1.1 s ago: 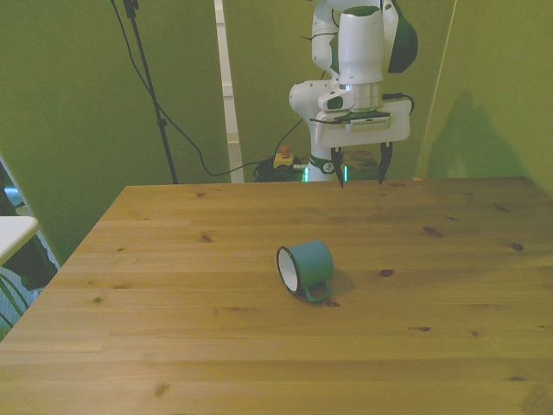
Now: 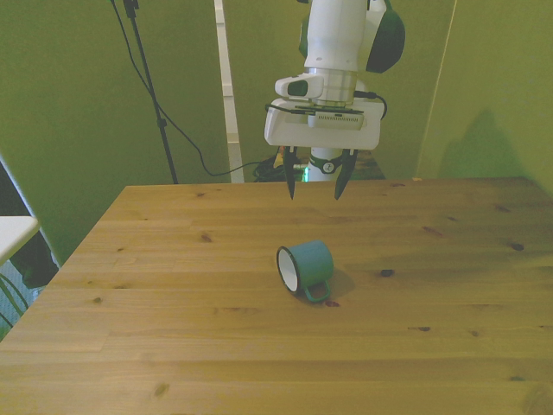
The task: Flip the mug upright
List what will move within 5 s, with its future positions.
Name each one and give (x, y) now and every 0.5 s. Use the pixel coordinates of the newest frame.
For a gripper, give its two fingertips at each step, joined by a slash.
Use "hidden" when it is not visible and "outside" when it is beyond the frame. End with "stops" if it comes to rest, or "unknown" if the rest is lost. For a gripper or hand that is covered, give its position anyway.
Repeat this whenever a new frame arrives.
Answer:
teal enamel mug: (306, 270) (306, 270) (306, 270) (306, 270) (306, 270) (307, 269) (309, 269) (313, 268) (319, 265) (320, 263) (315, 259)
gripper: (294, 194)/(335, 194) (257, 218)/(300, 211) (247, 241)/(291, 229) (268, 263)/(305, 237) (292, 264)/(322, 233) (305, 264)/(331, 231) (313, 258)/(337, 223) (319, 265)/(342, 230) (324, 257)/(339, 234) (328, 247)/(332, 241) (336, 243)/(336, 243)

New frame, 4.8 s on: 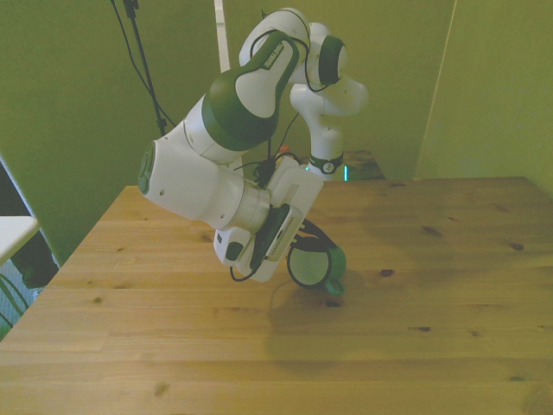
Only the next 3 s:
teal enamel mug: (316, 264) (314, 252) (312, 247) (310, 256) (315, 274) (317, 280) (317, 280)
gripper: (332, 245)/(333, 244) (334, 235)/(334, 235) (336, 236)/(336, 236) (333, 250)/(333, 250) (338, 270)/(338, 270) (339, 273)/(339, 273) (335, 270)/(344, 268)

